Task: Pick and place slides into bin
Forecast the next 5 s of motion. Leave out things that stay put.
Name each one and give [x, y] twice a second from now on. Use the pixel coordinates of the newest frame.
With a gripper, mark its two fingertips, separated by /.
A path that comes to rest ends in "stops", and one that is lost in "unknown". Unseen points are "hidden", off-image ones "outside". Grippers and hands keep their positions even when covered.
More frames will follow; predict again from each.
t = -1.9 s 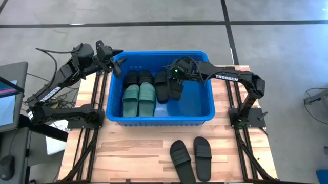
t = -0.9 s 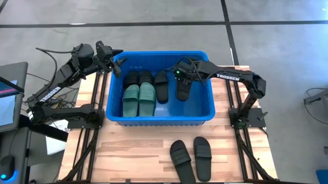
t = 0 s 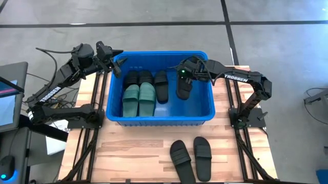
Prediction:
black slide sandal: [184, 80] [192, 82] [193, 82] [193, 81] [193, 82] [194, 83] [192, 86] stops
robot's left gripper: [124, 51]/[128, 57] [124, 51]/[128, 57] [123, 51]/[128, 57] [123, 51]/[127, 56] [123, 50]/[127, 56] [123, 50]/[127, 56] [122, 50]/[127, 55] [122, 50]/[127, 55] [123, 50]/[127, 56] [132, 62]/[134, 69] [137, 76]/[139, 83]
robot's right gripper: [187, 72]/[187, 72] [193, 74]/[193, 74] [194, 75]/[194, 75] [195, 73]/[195, 73] [194, 75]/[194, 75] [194, 76]/[194, 76] [194, 80]/[194, 78] [194, 82]/[194, 75] [190, 84]/[190, 75] [187, 99]/[188, 89] [199, 118]/[200, 108]

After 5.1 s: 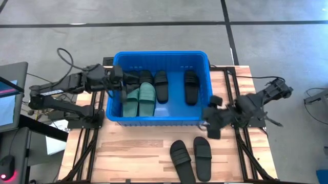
black slide sandal: [202, 159] [202, 159] [202, 159] [202, 159] [202, 159] [203, 159] [204, 159] [207, 163] [205, 158] [195, 134] [185, 102]
robot's left gripper: [139, 78]/[141, 85] [155, 98]/[157, 106] [153, 96]/[154, 105] [146, 88]/[148, 96] stops
robot's right gripper: [202, 124]/[202, 114] [212, 141]/[213, 130] [207, 155]/[209, 145] [205, 160]/[206, 150] [204, 158]/[205, 148] [203, 156]/[205, 147] [203, 151]/[204, 150] [208, 151]/[208, 150] [207, 150]/[207, 150] [195, 120]/[195, 120] [185, 92]/[185, 92]

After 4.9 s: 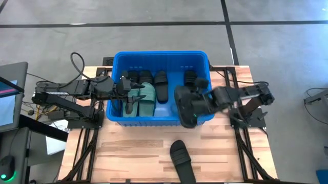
black slide sandal: [186, 106] [181, 85] [181, 79] [179, 77] [177, 79] [176, 82] [176, 85] stops
robot's left gripper: [145, 87]/[147, 95] [145, 85]/[147, 93] [139, 73]/[144, 80] [137, 67]/[142, 73] [137, 65]/[142, 71] [137, 65]/[141, 71] [136, 65]/[141, 72] [136, 66]/[141, 72] stops
robot's right gripper: [187, 96]/[187, 96] [178, 79]/[178, 79] [179, 71]/[179, 71] [177, 76]/[177, 76] [175, 75]/[175, 75] [173, 78]/[173, 77] [172, 81]/[172, 74] [183, 77]/[183, 69] [188, 84]/[188, 77] [192, 84]/[193, 77] [192, 78]/[192, 77]

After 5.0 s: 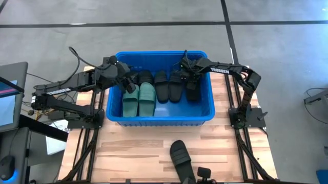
black slide sandal: [193, 84] [193, 78] [190, 82] [184, 93] [182, 96] [182, 97] [181, 98] [182, 94] [180, 101] stops
robot's right gripper: [192, 78]/[192, 77] [193, 74]/[193, 74] [190, 77]/[190, 77] [184, 85]/[184, 85] [182, 88]/[182, 88] [182, 91]/[182, 91] [182, 93]/[182, 93] [183, 87]/[183, 87] [180, 97]/[180, 97] [179, 99]/[179, 96] [178, 103]/[177, 97]

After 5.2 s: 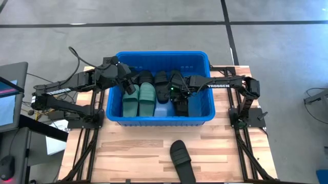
robot's left gripper: [135, 67]/[139, 74] [135, 67]/[139, 74] [137, 69]/[140, 76] [146, 82]/[148, 89] [152, 97]/[155, 104] [151, 98]/[155, 105] [146, 105]/[148, 112] [143, 105]/[145, 113] stops
robot's right gripper: [178, 104]/[177, 97] [178, 104]/[178, 96] [177, 97]/[177, 90] [190, 96]/[189, 87] [212, 117]/[209, 107] [203, 136]/[200, 126] [190, 157]/[187, 147] [185, 166]/[183, 157] [181, 161]/[180, 153] [180, 153]/[180, 153] [178, 150]/[178, 150]

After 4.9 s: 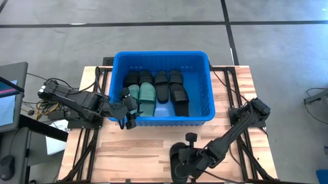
black slide sandal: [179, 164] [175, 155] [171, 126] [169, 96] [168, 89] [168, 93] [167, 95] [165, 98] [164, 101] stops
robot's left gripper: [142, 104]/[144, 112] [142, 102]/[144, 110] [142, 101]/[144, 109] [142, 96]/[145, 104] [138, 86]/[143, 92] [135, 81]/[141, 86] [135, 79]/[141, 85] stops
robot's right gripper: [179, 151]/[179, 151] [177, 141]/[177, 141] [174, 114]/[174, 114] [172, 85]/[172, 85] [169, 79]/[169, 79] [168, 85]/[168, 85] [164, 89]/[164, 89] [162, 95]/[162, 95] [163, 96]/[162, 95] [163, 103]/[162, 98] [162, 101]/[160, 93]

